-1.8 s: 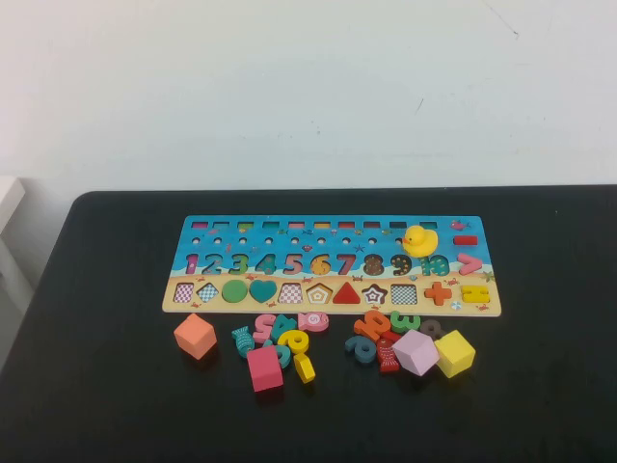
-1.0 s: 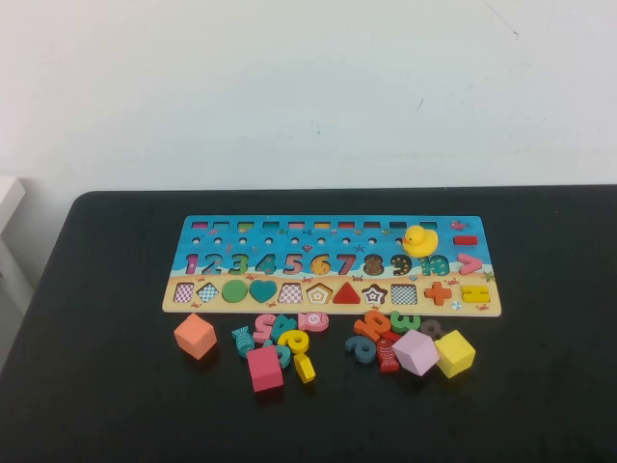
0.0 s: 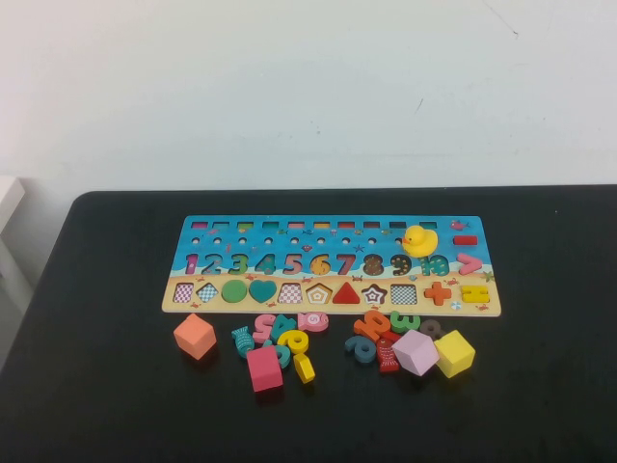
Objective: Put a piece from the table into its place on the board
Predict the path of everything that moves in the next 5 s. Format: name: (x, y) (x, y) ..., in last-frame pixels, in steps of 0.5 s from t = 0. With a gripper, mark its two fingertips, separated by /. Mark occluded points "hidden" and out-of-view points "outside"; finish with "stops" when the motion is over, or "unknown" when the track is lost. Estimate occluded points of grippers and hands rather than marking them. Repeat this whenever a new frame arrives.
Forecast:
yellow pentagon piece: (305, 367) (305, 367) (305, 367) (305, 367) (305, 367) (305, 367) hidden hidden hidden hidden (327, 355)
robot's left gripper: outside (32, 417)/(32, 417) (131, 352)/(131, 352) (245, 318)/(245, 318) (309, 350)/(309, 350) (309, 373)/(309, 373) (307, 375)/(307, 375) (296, 376)/(296, 376) (301, 384)/(301, 384) (310, 373)/(310, 373) (323, 339)/(323, 339)

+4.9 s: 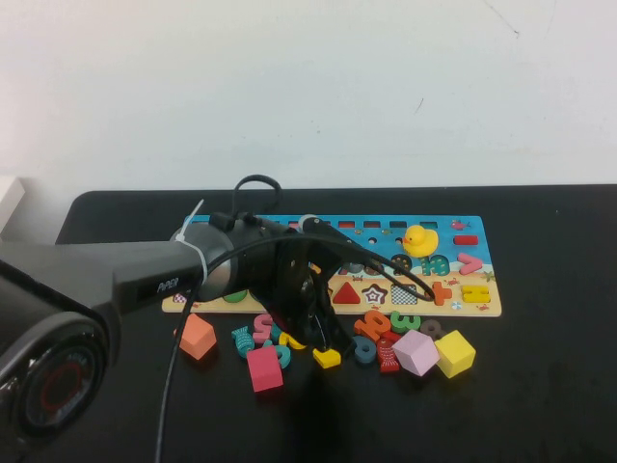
yellow pentagon piece: (327, 355) (327, 355) (327, 355) (328, 355) (328, 355) (325, 346) (336, 303) (322, 275) (317, 288) stops
robot's left gripper: (322, 341)/(322, 341) (307, 346)/(323, 358) (322, 347)/(351, 365) (316, 342)/(343, 362) (319, 356)/(345, 375) (321, 355)/(341, 369) (330, 309)/(351, 322) (313, 266)/(335, 273) (313, 298)/(334, 305) (317, 293)/(338, 299) (317, 291)/(339, 298)

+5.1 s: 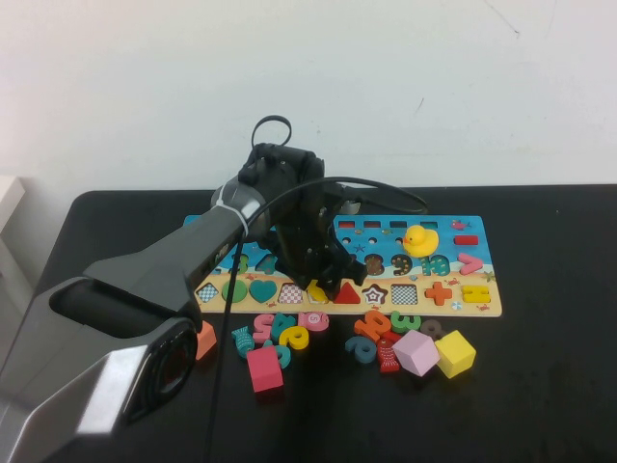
robot's left gripper: (316, 291)/(340, 298) (315, 291)/(339, 299) (339, 255)/(340, 255) (347, 284)/(347, 284) (337, 293)/(337, 293) (342, 267)/(343, 267) (352, 289)/(352, 289) (343, 299)/(343, 299) (338, 278)/(338, 279) (329, 132)/(330, 132) (370, 123)/(371, 123)

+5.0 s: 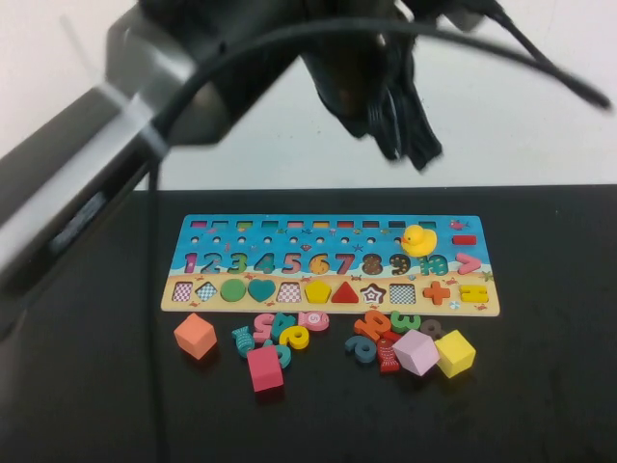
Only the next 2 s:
robot's left gripper: (370, 123)/(371, 123) (272, 207)/(272, 207) (115, 278)/(115, 278) outside outside

